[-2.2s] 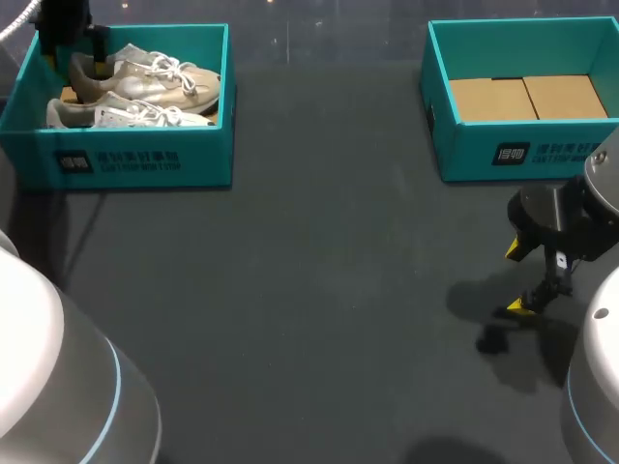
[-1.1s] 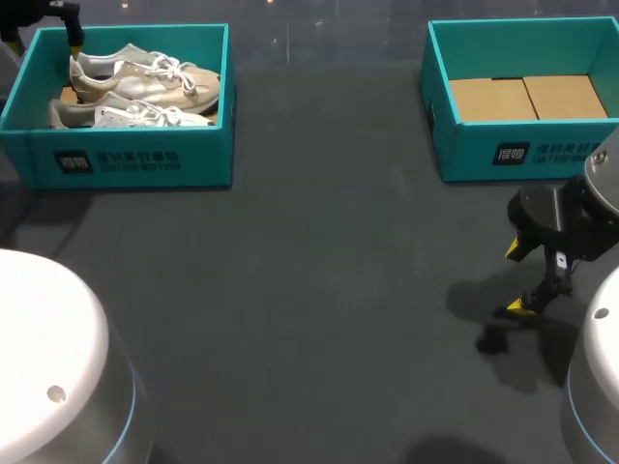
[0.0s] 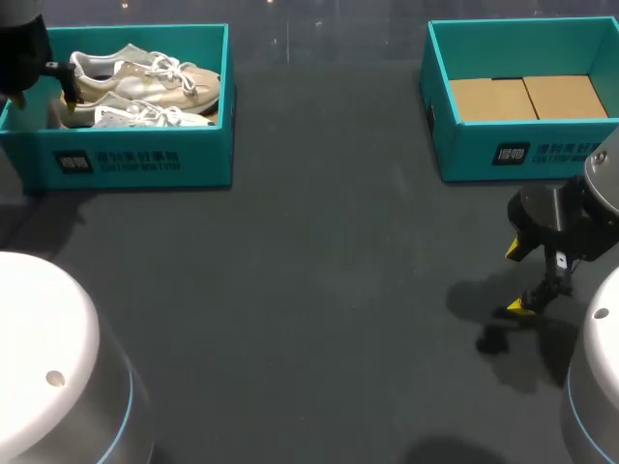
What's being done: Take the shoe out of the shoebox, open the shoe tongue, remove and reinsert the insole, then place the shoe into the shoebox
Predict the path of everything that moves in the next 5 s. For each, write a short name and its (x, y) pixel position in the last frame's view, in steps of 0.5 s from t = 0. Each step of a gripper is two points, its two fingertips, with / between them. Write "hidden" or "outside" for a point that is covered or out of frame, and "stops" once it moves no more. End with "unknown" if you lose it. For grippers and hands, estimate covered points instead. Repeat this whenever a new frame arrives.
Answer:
white and black sneaker: (131, 127) (131, 127) (130, 126) (129, 123) (128, 120) (119, 97) (108, 70) (96, 45) (81, 24) (94, 31) (132, 68)
robot's left gripper: (69, 111)/(24, 106) (72, 124)/(34, 120) (72, 133)/(42, 129) (68, 137)/(46, 134) (56, 137)/(49, 136) (43, 122)/(36, 121) (28, 86)/(21, 86) (2, 50)/outside outside outside (22, 67)/(13, 66)

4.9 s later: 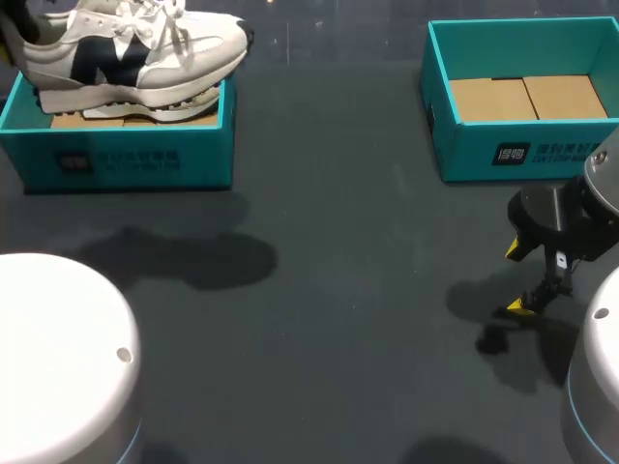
white and black sneaker: (128, 60) (150, 102) (248, 196) (259, 192) (302, 229) (326, 250) (351, 285) (365, 302) (371, 312) (376, 317) (377, 318)
robot's left gripper: (24, 63)/(14, 62) (44, 99)/(35, 97) (134, 178)/(125, 176) (146, 179)/(137, 177) (204, 227)/(195, 225) (217, 231)/(208, 228) (249, 268)/(241, 266) (268, 284)/(260, 282) (276, 293)/(269, 290) (282, 294)/(275, 291) (282, 300)/(275, 297)

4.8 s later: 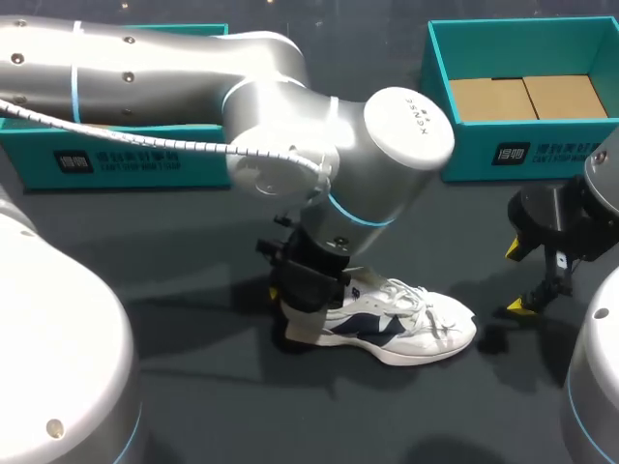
robot's left gripper: (282, 297)/(275, 294) (282, 301)/(274, 298) (281, 304)/(274, 301) (297, 306)/(266, 297) (321, 288)/(262, 284) (296, 271)/(235, 274) (268, 238)/(213, 264) (241, 254)/(200, 292) (230, 262)/(207, 307) (217, 275)/(203, 320) (219, 272)/(203, 315)

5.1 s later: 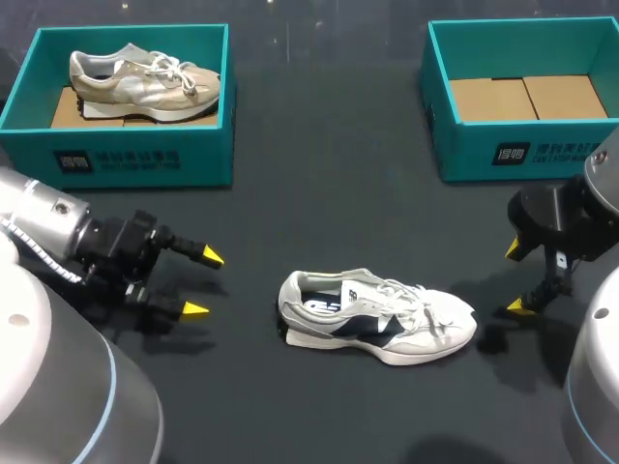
robot's left gripper: (220, 270)/(206, 313) (218, 279)/(210, 323) (226, 282)/(218, 328) (242, 282)/(235, 327) (260, 283)/(255, 329) (274, 286)/(270, 331) (286, 287)/(281, 331) (294, 287)/(291, 331) (304, 289)/(301, 333) (314, 291)/(310, 336) (322, 295)/(318, 336)

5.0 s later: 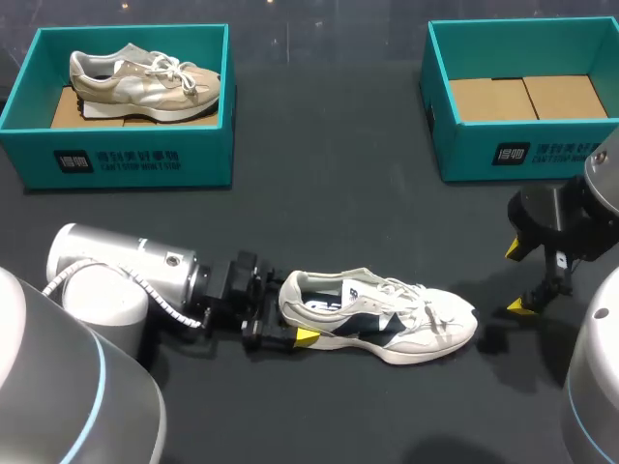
robot's right gripper: (513, 312)/(511, 265) (513, 312)/(511, 265) (513, 312)/(511, 265) (513, 312)/(511, 265) (465, 311)/(487, 273) (411, 315)/(461, 292) (394, 306)/(454, 294) (351, 296)/(414, 300) (322, 293)/(383, 293) (316, 291)/(374, 287) (330, 296)/(387, 285)

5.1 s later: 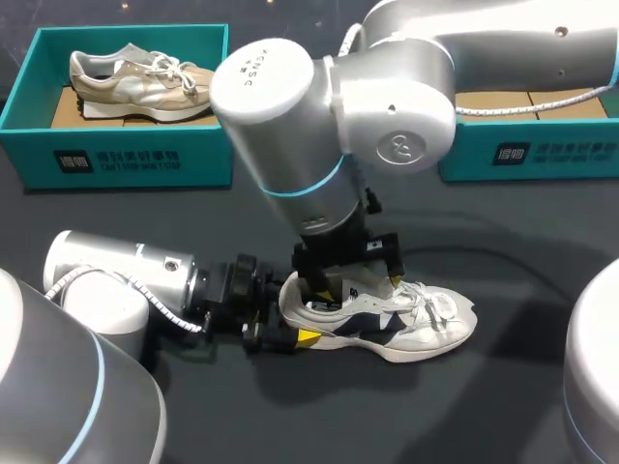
robot's right gripper: (334, 297)/(389, 285) (339, 304)/(392, 289) (346, 310)/(397, 291) (359, 314)/(407, 292) (372, 307)/(401, 294) (383, 307)/(388, 305) (405, 297)/(407, 297) (413, 295)/(415, 295) (427, 304)/(429, 304) (444, 305)/(446, 305) (434, 306)/(462, 306)

